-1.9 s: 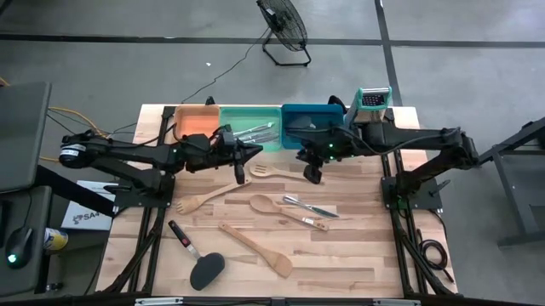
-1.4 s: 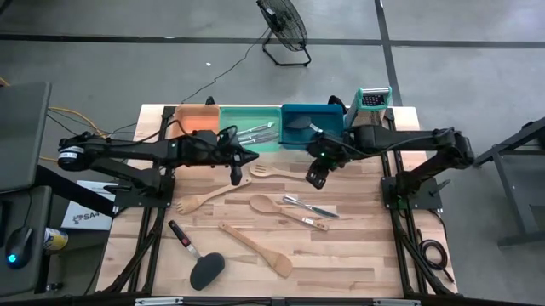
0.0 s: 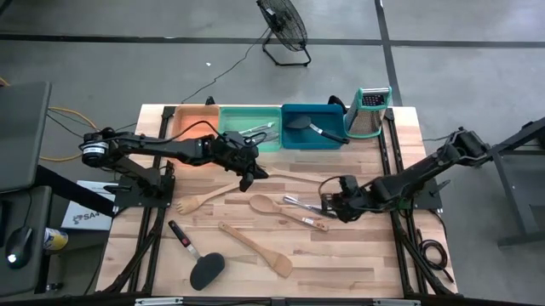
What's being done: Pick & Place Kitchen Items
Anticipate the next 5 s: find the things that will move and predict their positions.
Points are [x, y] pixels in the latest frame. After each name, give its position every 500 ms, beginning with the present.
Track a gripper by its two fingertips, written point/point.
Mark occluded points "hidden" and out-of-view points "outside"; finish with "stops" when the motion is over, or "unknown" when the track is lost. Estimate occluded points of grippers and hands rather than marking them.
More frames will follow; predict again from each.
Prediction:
robot's right gripper: [329, 203]/[329, 203] [330, 206]/[330, 206] [330, 206]/[331, 206] [331, 205]/[331, 205] [331, 205]/[331, 205] [332, 212]/[332, 212] [334, 219]/[334, 219] [334, 216]/[334, 216] [336, 217]/[336, 217] [334, 220]/[334, 220] [335, 221]/[335, 221]

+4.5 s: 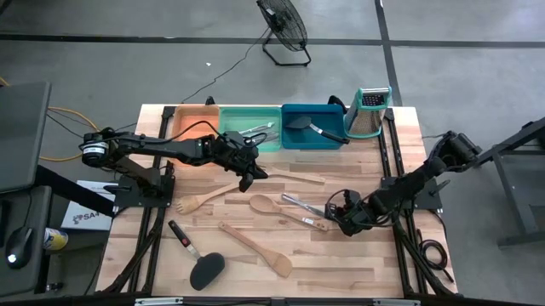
robot's left gripper: [267, 176]/[267, 177] [271, 169]/[269, 179] [277, 178]/[273, 190] [280, 186]/[274, 196] [278, 189]/[272, 199] [280, 189]/[273, 199] [287, 190]/[280, 200] stops

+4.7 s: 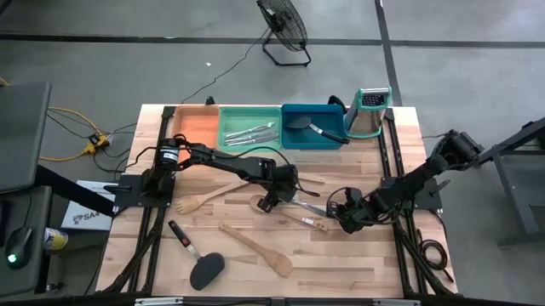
robot's left gripper: [288, 191]/[282, 201] [288, 190]/[282, 200] [286, 193]/[281, 200] [278, 198]/[276, 201] [275, 203]/[275, 203] [275, 204]/[275, 204] [286, 195]/[286, 196] [291, 186]/[285, 196] [294, 179]/[289, 189] [293, 182]/[288, 189] [291, 187]/[286, 194]

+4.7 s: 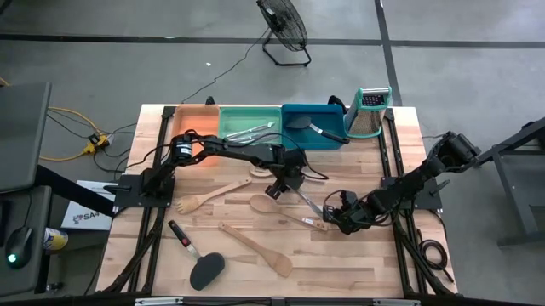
robot's left gripper: [293, 184]/[288, 191] [288, 190]/[283, 197] [286, 200]/[281, 206] [283, 202]/[283, 203] [283, 202]/[283, 202] [283, 185]/[283, 185] [284, 177]/[284, 177] [272, 173]/[272, 173] [261, 175]/[261, 175] stops
robot's right gripper: [333, 223]/[333, 223] [334, 226]/[334, 226] [334, 223]/[334, 223] [334, 222]/[334, 222] [333, 222]/[333, 222] [331, 213]/[331, 213] [306, 187]/[306, 187] [302, 195]/[302, 195] [306, 204]/[306, 204] stops

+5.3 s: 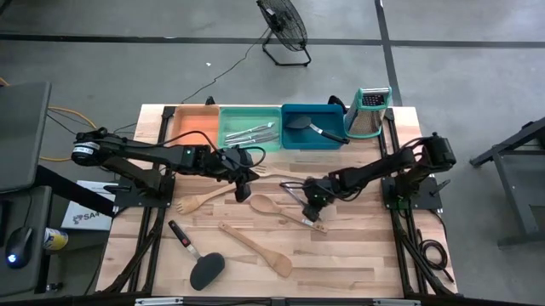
metal table knife: [301, 201] [302, 203] [304, 205] [304, 207] [309, 215] [317, 232] [326, 251] [328, 256] [331, 261] stops
robot's right gripper: [312, 205]/[313, 205] [322, 214]/[322, 214] [303, 200]/[303, 200] [305, 208]/[305, 208] [312, 214]/[312, 214] [323, 234]/[323, 234] [332, 257]/[332, 257] [338, 274]/[339, 274] [340, 279]/[340, 279] [335, 267]/[335, 267] [339, 275]/[339, 275]

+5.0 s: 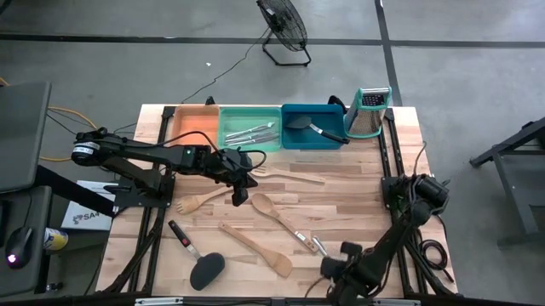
metal table knife: [332, 263] [332, 263] [331, 263] [330, 264] [332, 275] [333, 280] stops
robot's right gripper: [339, 275]/[339, 275] [337, 267]/[337, 267] [336, 268]/[336, 268] [337, 271]/[337, 271] [340, 288]/[340, 288] [343, 300]/[343, 300] outside outside outside outside outside

